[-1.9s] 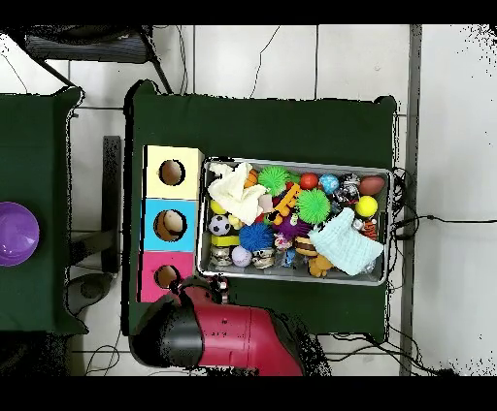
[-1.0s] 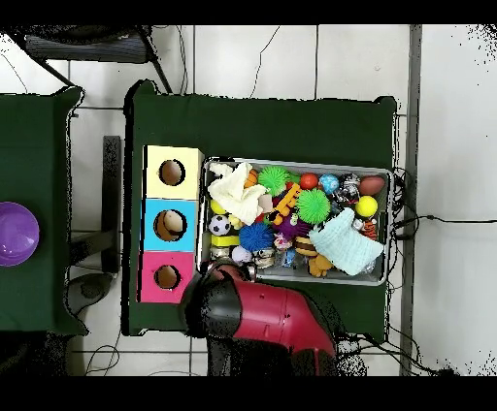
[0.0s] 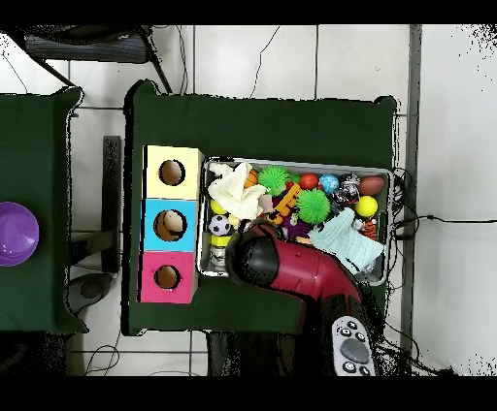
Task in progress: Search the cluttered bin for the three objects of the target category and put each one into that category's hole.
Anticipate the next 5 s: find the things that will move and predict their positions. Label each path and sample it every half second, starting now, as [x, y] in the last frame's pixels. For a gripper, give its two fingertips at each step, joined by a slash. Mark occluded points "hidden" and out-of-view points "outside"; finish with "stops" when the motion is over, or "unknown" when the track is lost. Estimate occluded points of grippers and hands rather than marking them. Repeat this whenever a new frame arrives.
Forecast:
gripper: [262, 222]/[278, 224] [281, 221]/[297, 224] [304, 226]/[320, 230] [319, 232]/[333, 237] [306, 244]/[320, 249] [288, 248]/[302, 252] [284, 254]/[298, 257] [281, 260]/[295, 263] [282, 255]/[296, 258] stops

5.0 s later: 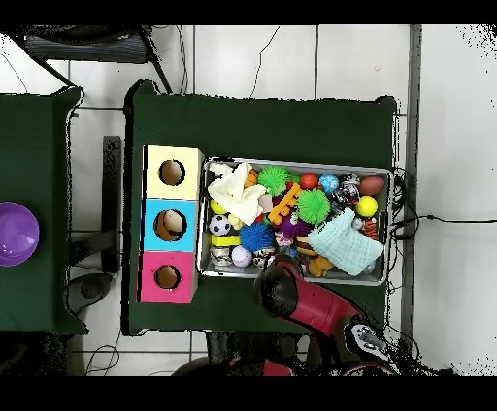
blue toy in clear plastic bag: [288, 258] [290, 258] [293, 258] [293, 259] [291, 259] [288, 258] [284, 256] [281, 250] [278, 245] [265, 237] [236, 219]
gripper: [283, 256]/[297, 259] [286, 253]/[300, 257] [287, 254]/[300, 260] [285, 256]/[297, 264] [285, 256]/[295, 263] [280, 258]/[288, 264] [274, 260]/[280, 264] [273, 253]/[279, 257] [273, 247]/[279, 250] [249, 235]/[256, 239] [224, 220]/[232, 224]

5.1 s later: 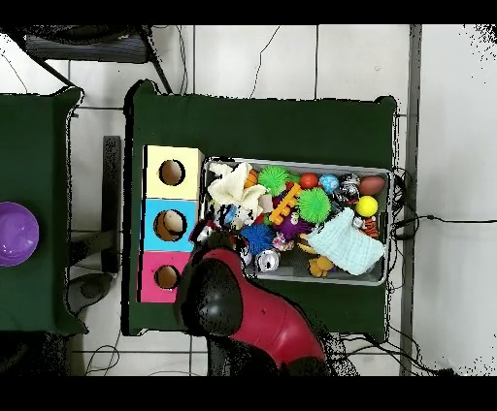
blue toy in clear plastic bag: [229, 215] [201, 209] [173, 213] [159, 221] [152, 227] [149, 231] [147, 231] [145, 227] [145, 220] [148, 215] [154, 212]
gripper: [220, 217]/[228, 221] [187, 207]/[195, 212] [154, 210]/[161, 215] [139, 221]/[145, 226] [136, 231]/[143, 235] [134, 235]/[140, 239] [130, 236]/[137, 240] [128, 228]/[135, 232] [129, 221]/[136, 225] [131, 217]/[138, 221] [139, 214]/[146, 218]

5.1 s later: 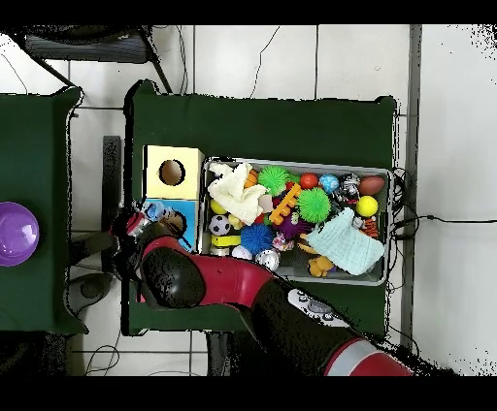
blue toy in clear plastic bag: [155, 211] [157, 207] [155, 199] [154, 196] [154, 196] [154, 196] [154, 196] [154, 196] [155, 196] [155, 197] hidden
gripper: [140, 213]/[147, 217] [146, 211]/[153, 215] [139, 213]/[152, 222] [133, 223]/[146, 231] [132, 228]/[146, 236] [130, 221]/[145, 229] [122, 221]/[122, 221] [117, 207]/[117, 207] [135, 187]/[135, 187] [146, 179]/[146, 179] [149, 178]/[149, 178]

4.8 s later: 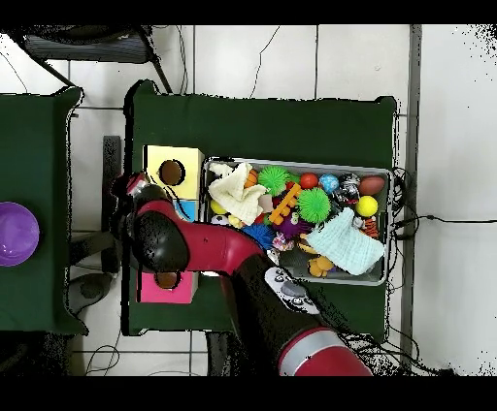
blue toy in clear plastic bag: hidden hidden [158, 199] [158, 199] [158, 199] [159, 200] [160, 204] hidden [166, 222] [171, 221] hidden
gripper: [149, 176]/[149, 176] [150, 182]/[150, 182] [150, 185]/[150, 185] [150, 185]/[150, 185] [151, 184]/[151, 184] [156, 183]/[156, 183] [155, 187]/[155, 187] [154, 206]/[154, 206] [154, 211]/[154, 211] [163, 209]/[163, 209] [172, 202]/[172, 202]

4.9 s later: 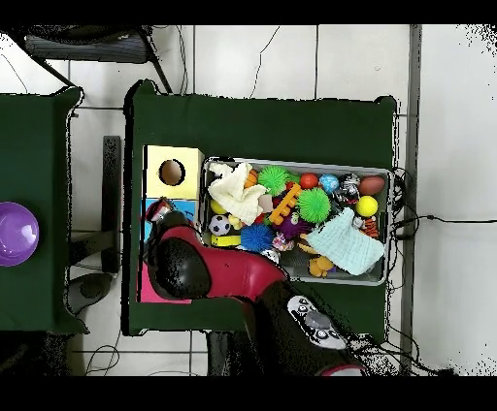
light blue cloth: [346, 243] [346, 243] [346, 243] [346, 243] hidden [346, 243] [346, 243] [344, 245] [340, 246] [337, 246] [332, 242]
brown plush bear: [320, 266] [320, 266] hidden hidden hidden [320, 266] [320, 266] [319, 266] [317, 266] [314, 266] [308, 263]
gripper: [172, 202]/[172, 202] [176, 198]/[191, 206] [216, 188]/[231, 197] [265, 185]/[279, 196] [311, 191]/[323, 202] [340, 203]/[352, 215] [351, 228]/[362, 239] [339, 250]/[349, 259] [328, 255]/[331, 258] [328, 254]/[328, 254] [324, 250]/[324, 250]

